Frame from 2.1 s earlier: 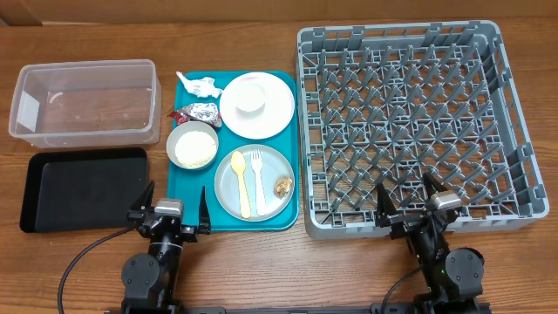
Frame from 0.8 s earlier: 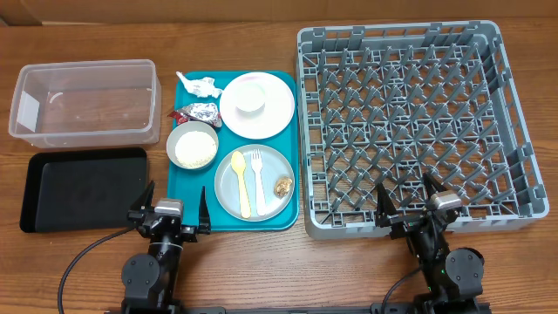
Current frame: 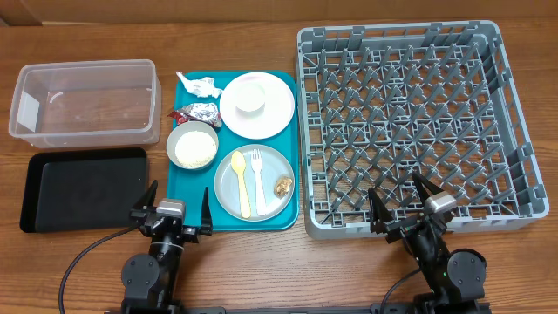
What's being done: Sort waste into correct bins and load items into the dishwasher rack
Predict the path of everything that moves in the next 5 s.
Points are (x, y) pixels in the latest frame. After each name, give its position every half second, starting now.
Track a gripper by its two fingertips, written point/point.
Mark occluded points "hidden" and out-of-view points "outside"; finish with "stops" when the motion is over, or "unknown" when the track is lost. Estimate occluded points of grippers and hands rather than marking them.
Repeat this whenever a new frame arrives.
white cup: (250, 98) (250, 98) (250, 98) (250, 98) (250, 98) (250, 99) (256, 67) (274, 29) (299, 41) (319, 57) (329, 68)
robot's left gripper: (158, 182)/(205, 188) (154, 173)/(206, 185) (141, 136)/(196, 139) (179, 104)/(224, 100) (223, 94)/(250, 94) (237, 100)/(237, 99) (231, 71)/(232, 71) (256, 28)/(256, 28) (270, 30)/(271, 30) (305, 52)/(305, 52) (306, 55)/(307, 55)
robot's right gripper: (371, 189)/(412, 173) (379, 189)/(418, 174) (372, 136)/(416, 140) (363, 129)/(405, 136) (364, 131)/(407, 139) (364, 133)/(407, 141) (374, 125)/(418, 132) (345, 111)/(370, 101) (336, 122)/(335, 85) (341, 104)/(340, 62) (343, 101)/(340, 61)

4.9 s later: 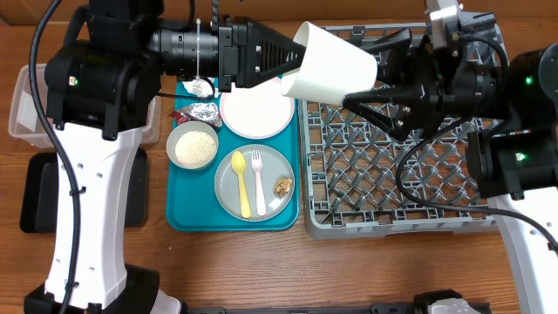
white cup: (330, 66) (327, 77) (328, 82) (331, 86) (332, 84) (339, 72) (360, 54) (414, 93) (445, 133) (446, 156) (436, 169)
robot's left gripper: (306, 55)/(306, 55) (306, 63)/(306, 63) (307, 68)/(307, 68) (307, 67)/(307, 67) (308, 70)/(309, 70) (297, 57)/(309, 68) (224, 19)/(243, 35) (181, 53)/(224, 70) (133, 116)/(185, 106) (108, 125)/(168, 108) (119, 119)/(177, 103)
robot's right gripper: (344, 100)/(341, 61) (334, 120)/(326, 73) (329, 128)/(318, 77) (330, 144)/(314, 72) (328, 120)/(319, 72) (330, 114)/(322, 73) (354, 73)/(353, 57) (403, 96)/(424, 112) (442, 145)/(469, 163) (441, 157)/(465, 174) (427, 160)/(452, 178)

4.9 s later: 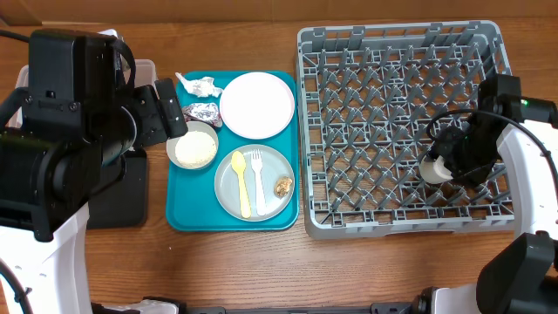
yellow spoon: (242, 182) (242, 182) (242, 182) (242, 182) (242, 182) (242, 182) (242, 182) (243, 184) (247, 186) (281, 156) (315, 125)
robot's left gripper: (119, 119)/(177, 103) (119, 119)/(177, 103) (118, 119)/(177, 103) (122, 118)/(179, 103) (157, 114)/(209, 108) (141, 155)/(193, 144) (45, 204)/(111, 170) stops
robot's right gripper: (428, 160)/(451, 177) (425, 163)/(448, 181) (419, 160)/(450, 183) (428, 125)/(464, 148) (425, 120)/(474, 130) (388, 117)/(428, 123) (239, 158)/(267, 154) (238, 181)/(254, 178) (247, 182)/(251, 181) (261, 144)/(266, 143) (317, 112)/(322, 112)

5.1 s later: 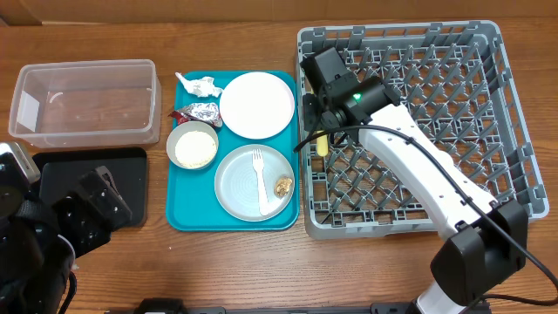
white fork: (261, 181) (261, 181) (261, 181) (261, 181) (261, 178) (261, 170) (261, 164) hidden hidden hidden hidden
robot's left gripper: (43, 205)/(109, 171) (43, 205)/(109, 171) (43, 205)/(109, 171) (43, 205)/(109, 171) (43, 205)/(109, 171) (43, 205)/(109, 171) (43, 205)/(109, 171) (43, 205)/(109, 171) (43, 205)/(109, 171) (43, 205)/(109, 171) (52, 191)/(112, 154)
robot's right gripper: (318, 113)/(324, 113) (299, 132)/(324, 128) (252, 161)/(275, 159) (251, 176)/(272, 173) (252, 177)/(267, 176) (265, 182)/(267, 182) (261, 149)/(264, 149) (320, 104)/(325, 104) (314, 131)/(335, 129) (290, 123)/(322, 118) (284, 124)/(317, 120)

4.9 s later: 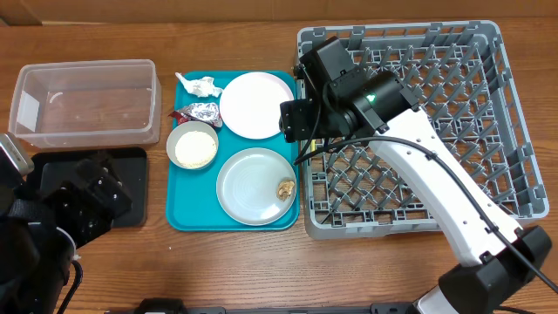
grey plate: (256, 187) (256, 187) (256, 187) (256, 187) (257, 187) (252, 188) (226, 174) (187, 166) (105, 186) (63, 230) (56, 195)
brown food scrap: (285, 189) (285, 189) (285, 189) (285, 189) (285, 189) (281, 191) (257, 176) (225, 160) (139, 165) (85, 208) (78, 181)
robot's left gripper: (50, 192)/(111, 155) (114, 208)/(164, 175) (183, 207)/(230, 196) (213, 207)/(238, 200) (215, 200)/(225, 197) (219, 200)/(220, 200) (187, 190)/(188, 190) (154, 191)/(155, 191) (85, 228)/(86, 228) (52, 274)/(52, 274) (28, 235)/(28, 235)
robot's right gripper: (282, 126)/(315, 122) (324, 106)/(374, 105) (330, 117)/(385, 116) (332, 120)/(386, 119) stops

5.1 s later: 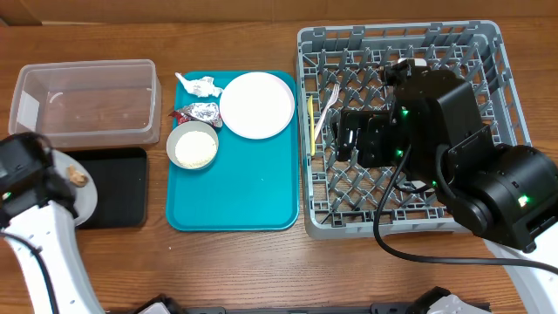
grey plate: (55, 188) (85, 195) (79, 193) (75, 192) (74, 192) (73, 194) (71, 196) (71, 196) (71, 196) (68, 195) (64, 193)
brown food scrap: (77, 176) (111, 189) (91, 178) (79, 172) (79, 172) (77, 173) (75, 175) (75, 175) (75, 175) (73, 173) (71, 171)
robot's left gripper: (33, 228)/(33, 228) (48, 206)/(56, 200) (57, 203)/(57, 203) (31, 236)/(37, 220) (36, 224)/(45, 204) (46, 224)/(55, 206) (45, 222)/(56, 204) (23, 222)/(41, 197) (30, 228)/(44, 209) (38, 224)/(38, 223) (33, 224)/(34, 224)

